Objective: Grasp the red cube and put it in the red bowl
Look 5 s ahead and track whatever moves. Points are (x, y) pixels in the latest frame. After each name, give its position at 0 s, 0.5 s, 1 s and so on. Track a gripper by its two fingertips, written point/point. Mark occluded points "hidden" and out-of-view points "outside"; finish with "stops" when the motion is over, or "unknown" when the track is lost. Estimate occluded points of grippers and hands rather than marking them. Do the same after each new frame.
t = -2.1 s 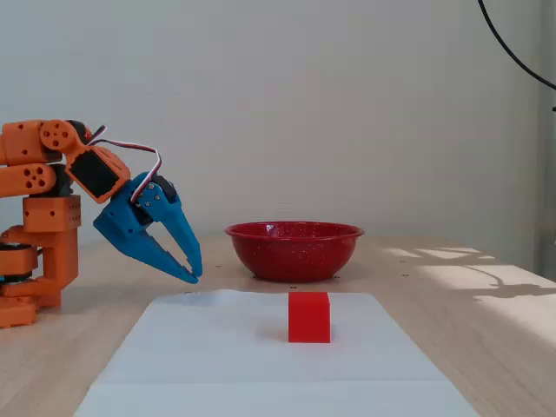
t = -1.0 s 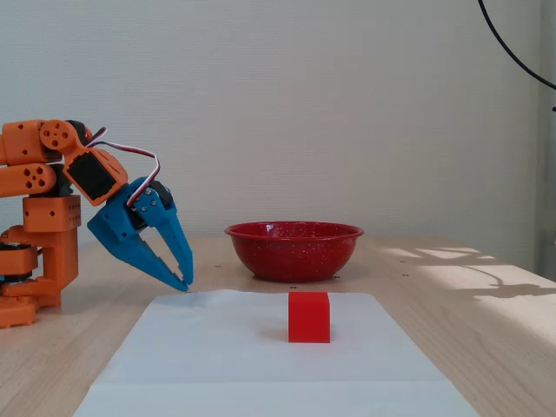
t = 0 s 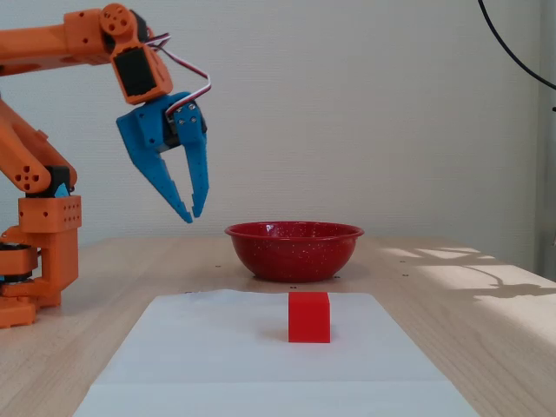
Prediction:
red cube: (309, 317) (309, 317) (309, 317) (309, 317) (309, 317) (309, 317) (309, 317) (309, 317) (309, 317) (311, 317) (308, 292)
blue gripper: (190, 222)/(196, 216) (223, 218)/(254, 213) (236, 248)/(319, 231) (247, 272)/(358, 245) (259, 288)/(377, 257) (267, 311)/(387, 283) (276, 328)/(393, 302) (278, 328)/(388, 307) (276, 334)/(375, 322) (284, 334)/(343, 333) (284, 308)/(331, 308)

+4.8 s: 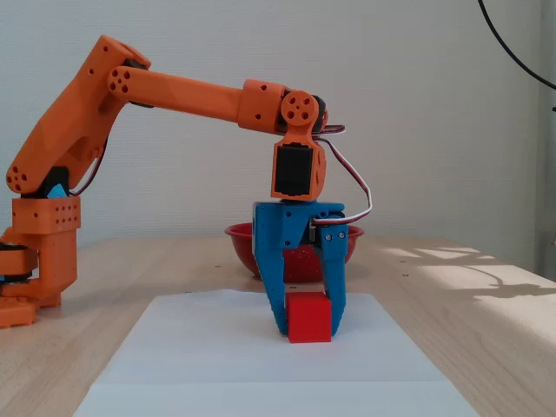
red cube: (309, 317) (305, 254) (294, 207) (294, 175) (297, 182) (311, 243) hidden hidden hidden hidden hidden
blue gripper: (284, 334)/(333, 334) (283, 271)/(329, 269) (274, 224)/(317, 219) (280, 194)/(314, 180) (282, 190)/(309, 170) (276, 209)/(303, 188) (272, 195)/(281, 187) (263, 209)/(267, 203) (252, 230)/(255, 223) (242, 251)/(244, 244) (223, 265)/(226, 257)

